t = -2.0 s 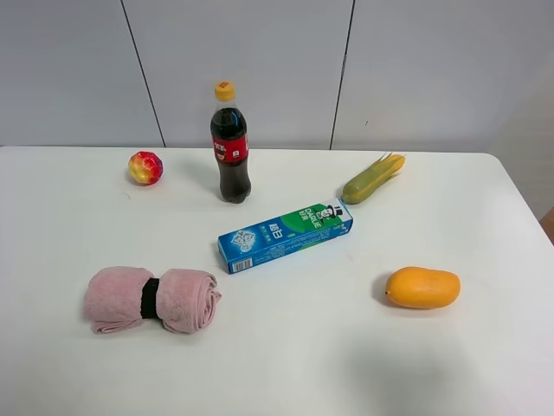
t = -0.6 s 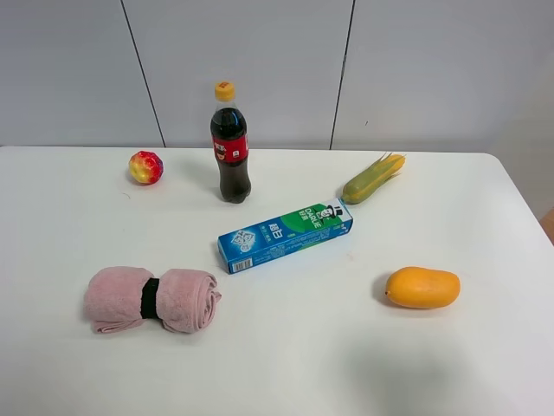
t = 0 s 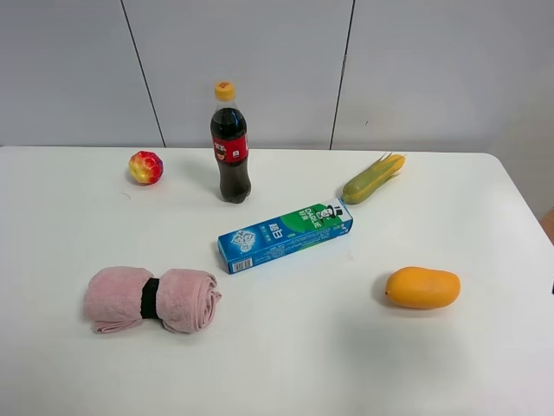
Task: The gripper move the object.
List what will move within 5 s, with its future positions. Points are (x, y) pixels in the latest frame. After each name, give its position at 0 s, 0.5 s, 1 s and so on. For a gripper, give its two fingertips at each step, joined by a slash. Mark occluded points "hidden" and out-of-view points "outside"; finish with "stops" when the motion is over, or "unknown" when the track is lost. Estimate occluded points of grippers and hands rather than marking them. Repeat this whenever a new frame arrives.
black robot gripper: outside outside outside (532, 249)/(552, 183) (503, 245)/(527, 177) (467, 268)/(477, 198) (453, 285)/(448, 219) (441, 300)/(432, 235) (429, 313)/(422, 248) (421, 323)/(415, 259) (416, 318)/(421, 265)

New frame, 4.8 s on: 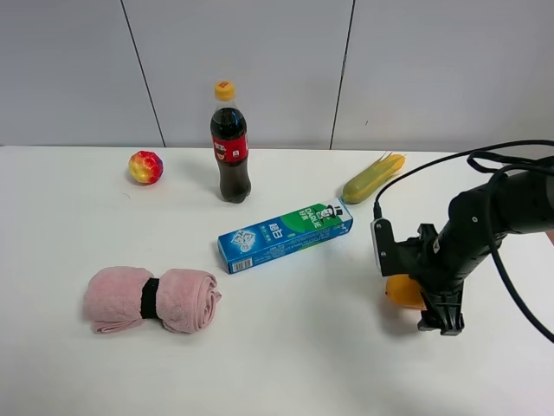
orange mango: (422, 288) (429, 280) (406, 176) (367, 156) (337, 162) (308, 167) (306, 170) (303, 173) stops
black robot gripper: (419, 327)/(414, 263) (411, 301)/(432, 263) (379, 181)/(424, 169) (341, 159)/(386, 153) (313, 165)/(355, 158) (286, 171)/(324, 162) (284, 178)/(322, 163) (282, 185)/(320, 165) (308, 167)/(358, 146) (331, 123)/(398, 107) (426, 150)/(486, 140)

